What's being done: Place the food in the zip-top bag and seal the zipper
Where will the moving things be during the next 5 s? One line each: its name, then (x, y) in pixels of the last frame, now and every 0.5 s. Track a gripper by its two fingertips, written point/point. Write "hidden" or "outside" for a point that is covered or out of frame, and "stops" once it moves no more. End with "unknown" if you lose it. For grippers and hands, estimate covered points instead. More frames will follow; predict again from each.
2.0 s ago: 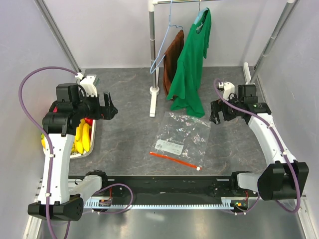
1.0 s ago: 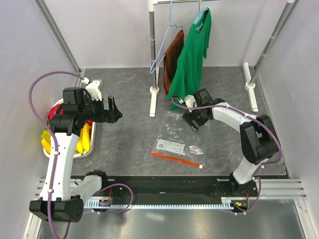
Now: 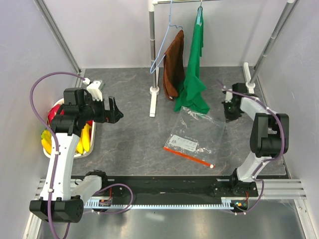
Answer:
clear zip-top bag with orange zipper: (195, 137) (194, 137) (194, 137) (194, 136) (190, 134) (180, 133) (170, 129) (170, 131) (168, 128) (167, 124) (173, 135)
robot's left gripper: (107, 113)/(122, 114) (107, 113)/(123, 115) (109, 113)/(124, 116) (109, 113)/(124, 116) (110, 115)/(125, 118) (122, 126)/(133, 126) (139, 126)/(150, 124) (142, 125)/(150, 121) (143, 125)/(144, 124) (139, 126)/(139, 126) (153, 134)/(153, 134)
robot's right gripper: (227, 121)/(227, 121) (216, 125)/(227, 120) (197, 158)/(199, 145) (196, 163)/(196, 152) (190, 150)/(190, 150) (167, 133)/(167, 133) (155, 126)/(155, 126) (153, 131)/(153, 131) (158, 122)/(158, 122) (175, 115)/(175, 115) (176, 129)/(178, 127)

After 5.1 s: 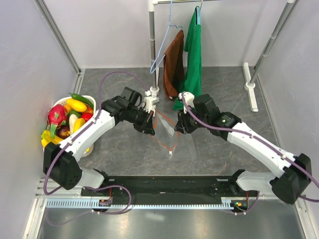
clear zip-top bag with orange zipper: (174, 137) (173, 133) (175, 132) (180, 133) (182, 134) (183, 135) (183, 135) (183, 134) (184, 132) (183, 132) (180, 134)
yellow banana bunch: (82, 136) (82, 136) (82, 136) (82, 136) (82, 136) (81, 135) (82, 130) (106, 122) (146, 130) (157, 138) (159, 142)
robot's left gripper: (154, 134)/(154, 134) (148, 132)/(148, 132) (139, 126)/(147, 130) (89, 104)/(103, 104) (71, 130)/(85, 123) (75, 132)/(82, 129) (71, 126)/(76, 124) (99, 115)/(104, 116) (143, 128)/(145, 131) (149, 129)/(152, 132) (155, 137)/(158, 137)
robot's right gripper: (175, 129)/(177, 127) (176, 127)/(176, 127) (177, 127)/(177, 127) (178, 128)/(178, 128) (178, 128)/(178, 128) (177, 129)/(177, 129) (178, 129)/(178, 129) (177, 128)/(177, 128) (176, 125)/(176, 125) (178, 123)/(178, 123) (172, 129)/(172, 129)

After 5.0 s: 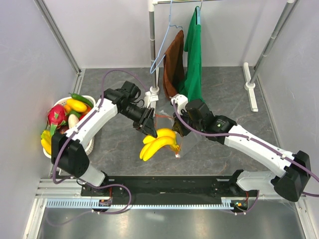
clear zip-top bag with orange zipper: (180, 134) (176, 138) (183, 139) (192, 139) (193, 138) (192, 139) (191, 140) (189, 143) (183, 147) (168, 147) (164, 141)
yellow banana bunch: (159, 142) (160, 143) (159, 143) (164, 144) (165, 144) (165, 142) (166, 141) (171, 141) (173, 148) (171, 152) (165, 147)
robot's left gripper: (154, 136)/(157, 137) (155, 139)/(159, 137) (154, 139)/(159, 134) (139, 137)/(146, 130) (141, 150)/(152, 149) (144, 155)/(154, 157) (152, 151)/(153, 151) (153, 148)/(155, 149) (152, 143)/(154, 147) (157, 132)/(161, 142) (132, 111)/(145, 119)
robot's right gripper: (173, 128)/(173, 128) (170, 137)/(170, 137) (167, 140)/(167, 140) (170, 132)/(170, 132) (171, 131)/(171, 131) (173, 131)/(173, 131) (174, 132)/(174, 132) (171, 132)/(171, 132) (167, 139)/(167, 139) (163, 141)/(163, 141) (165, 133)/(165, 133)

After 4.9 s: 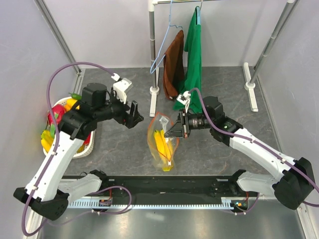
clear zip-top bag with orange zipper: (163, 142) (168, 135) (169, 135) (168, 135) (167, 133) (166, 131) (173, 132) (179, 132) stops
yellow banana bunch: (164, 148) (171, 141) (171, 141) (171, 140) (170, 139) (169, 138) (176, 138) (183, 137) stops
robot's left gripper: (132, 109)/(144, 118) (141, 122)/(153, 126) (155, 129)/(160, 130) (159, 127)/(159, 127) (159, 126)/(159, 126) (155, 118)/(155, 118) (128, 107)/(141, 114) (70, 104)/(88, 105) (57, 108)/(73, 114) (51, 121)/(65, 127) (46, 123)/(56, 128)
robot's right gripper: (165, 135)/(165, 135) (169, 129)/(169, 129) (170, 129)/(170, 129) (174, 128)/(179, 125) (174, 126)/(178, 124) (178, 127)/(178, 127) (182, 125)/(182, 125) (184, 123)/(184, 123) stops

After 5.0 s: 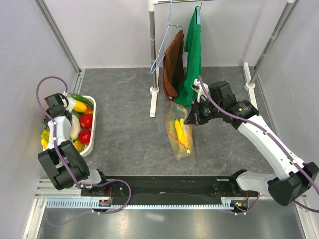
red dragon fruit: (57, 118) (56, 118) (54, 117) hidden (99, 98) (146, 143) (153, 150) (155, 149) (156, 143) (170, 121) (169, 125)
robot's left gripper: (46, 123)/(56, 128) (49, 126)/(57, 129) (52, 125)/(52, 125) (52, 103)/(52, 103) (86, 88)/(86, 88) (126, 89)/(126, 89) (135, 141)/(141, 155) (137, 155)/(141, 166) (142, 147)/(142, 147) (151, 118)/(151, 118) (156, 129)/(156, 129)

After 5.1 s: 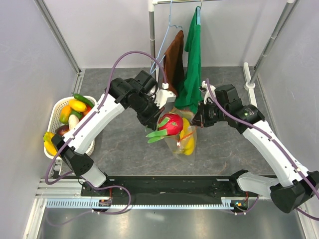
clear zip-top bag with orange zipper: (180, 133) (179, 133) (183, 139) (187, 138) stops
yellow banana bunch: (186, 137) (183, 138) (193, 141) (196, 139) (197, 140) (198, 140) (198, 139) (198, 139) (198, 140) (197, 141) (195, 142)
red dragon fruit: (168, 126) (178, 118) (180, 139) (183, 141) (184, 142) (184, 142) (183, 142) (183, 142) (183, 142) (182, 143) (180, 143)
white radish: (75, 127) (75, 127) (75, 127) (75, 127) (75, 127) (74, 127) (83, 104) (152, 128) (180, 141) (184, 136) (184, 132)
robot's left gripper: (156, 129)/(156, 129) (170, 124)/(170, 124) (165, 119)/(176, 125) (94, 100)/(110, 105) (64, 121)/(77, 120) (70, 125)/(80, 124) (75, 97)/(84, 99) (164, 114)/(165, 126) (184, 133)/(182, 145) (188, 133)/(184, 142) (166, 113)/(166, 135)
robot's right gripper: (191, 123)/(191, 123) (186, 123)/(186, 123) (186, 125)/(186, 125) (190, 126)/(190, 126) (191, 127)/(191, 127) (191, 126)/(191, 126) (191, 126)/(191, 126) (191, 126)/(191, 126) (189, 129)/(189, 129) stops

